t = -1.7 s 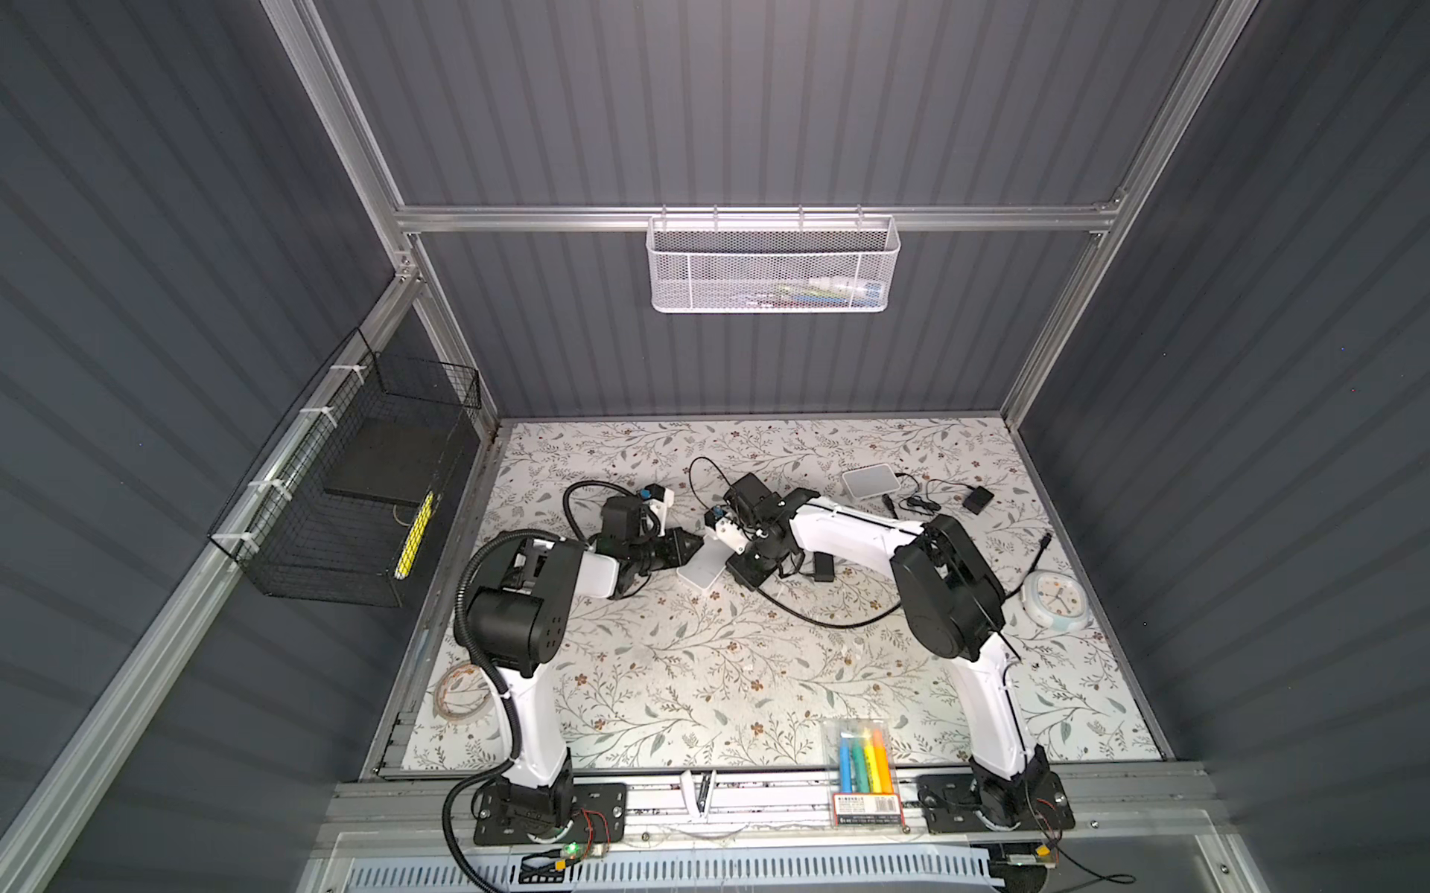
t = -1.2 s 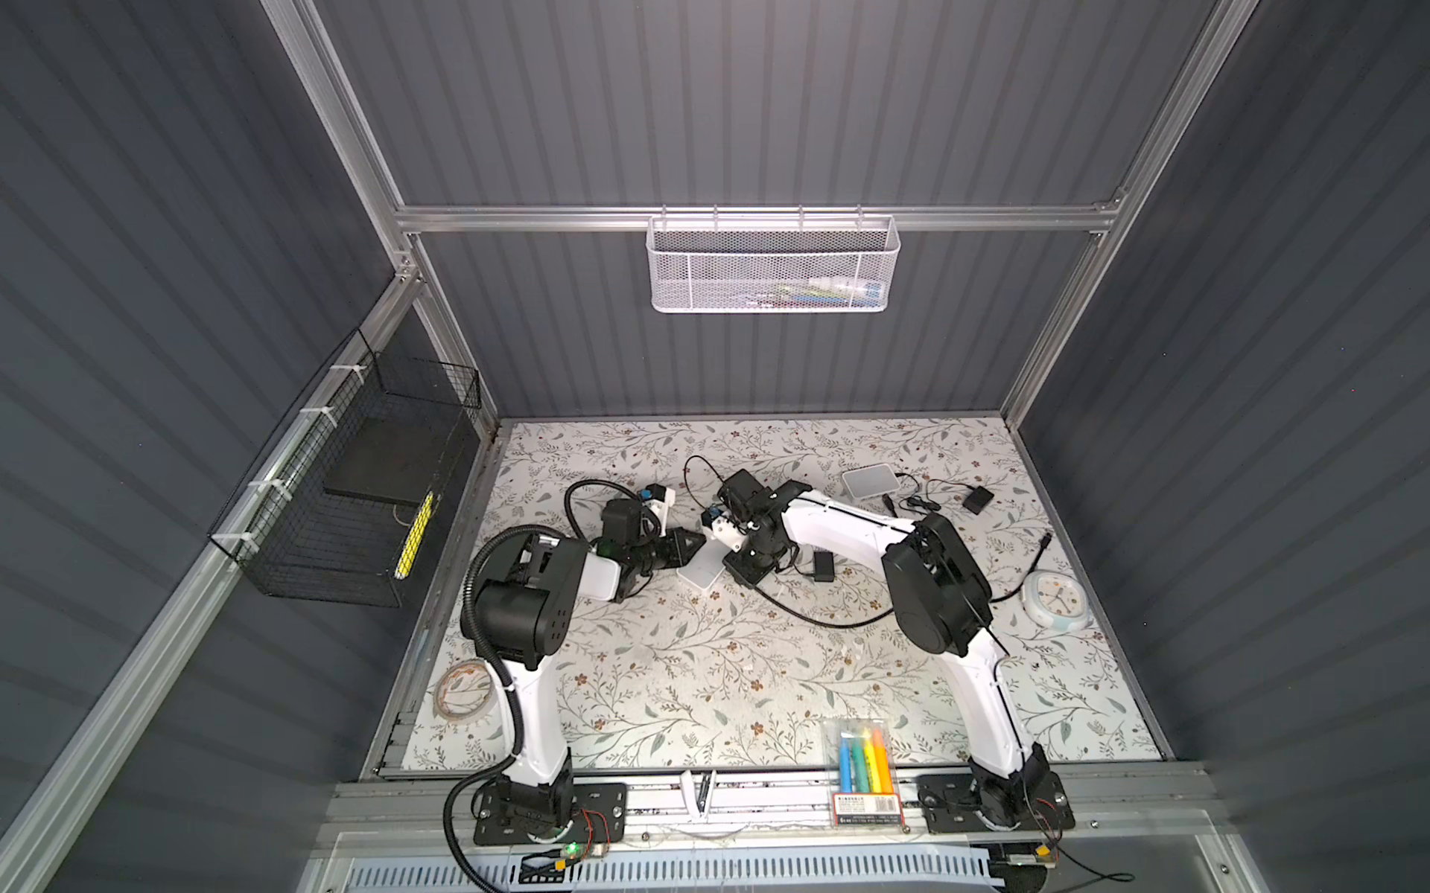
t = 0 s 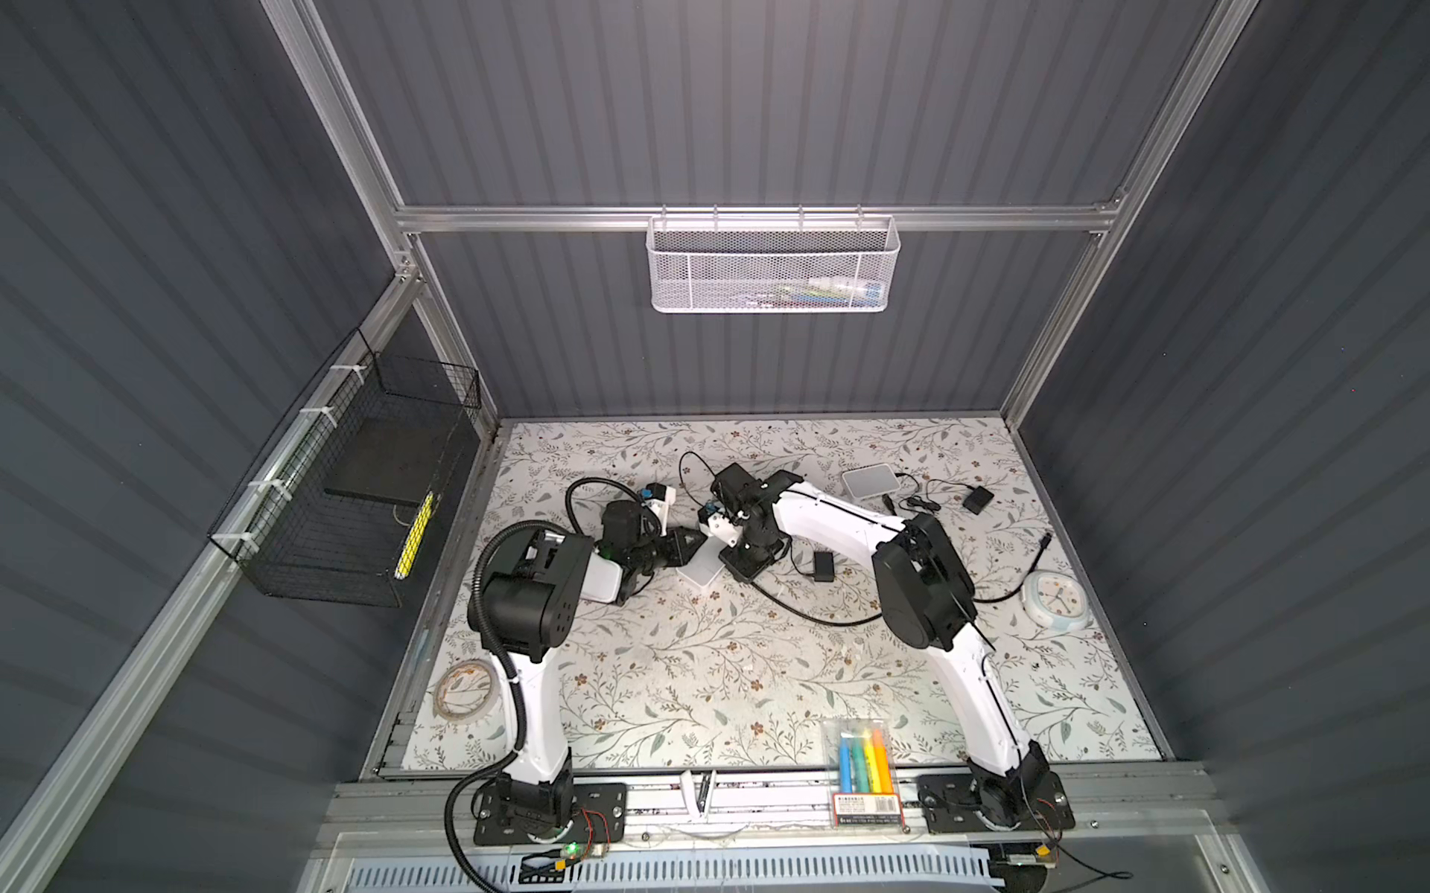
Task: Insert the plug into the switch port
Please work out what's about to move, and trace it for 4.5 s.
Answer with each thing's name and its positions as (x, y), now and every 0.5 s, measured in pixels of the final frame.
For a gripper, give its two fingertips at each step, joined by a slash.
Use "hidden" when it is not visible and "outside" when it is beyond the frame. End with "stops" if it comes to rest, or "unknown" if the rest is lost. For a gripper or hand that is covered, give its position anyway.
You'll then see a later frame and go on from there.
white network switch: (706, 563) (706, 563) (702, 557) (692, 543) (681, 530) (673, 511) stops
black cable with plug: (825, 621) (824, 618) (821, 615) (816, 608) (812, 600) (801, 585) stops
black power adapter: (822, 567) (822, 567) (821, 567) (816, 567) (812, 567) (784, 545) (771, 534) stops
robot's left gripper: (705, 539)/(709, 539) (705, 538)/(709, 538) (704, 537)/(708, 537) (695, 539)/(707, 537) (634, 541)/(657, 532) (599, 546)/(626, 536) (552, 544)/(597, 528) (537, 550)/(590, 536) (548, 551)/(601, 543) (551, 545)/(603, 538)
robot's right gripper: (736, 577)/(739, 575) (735, 576)/(738, 574) (734, 573)/(737, 570) (732, 572)/(735, 569) (714, 553)/(717, 551) (685, 517)/(704, 506) (741, 490)/(787, 468) (929, 510)/(989, 514) (965, 545)/(1023, 563) (943, 536)/(998, 547)

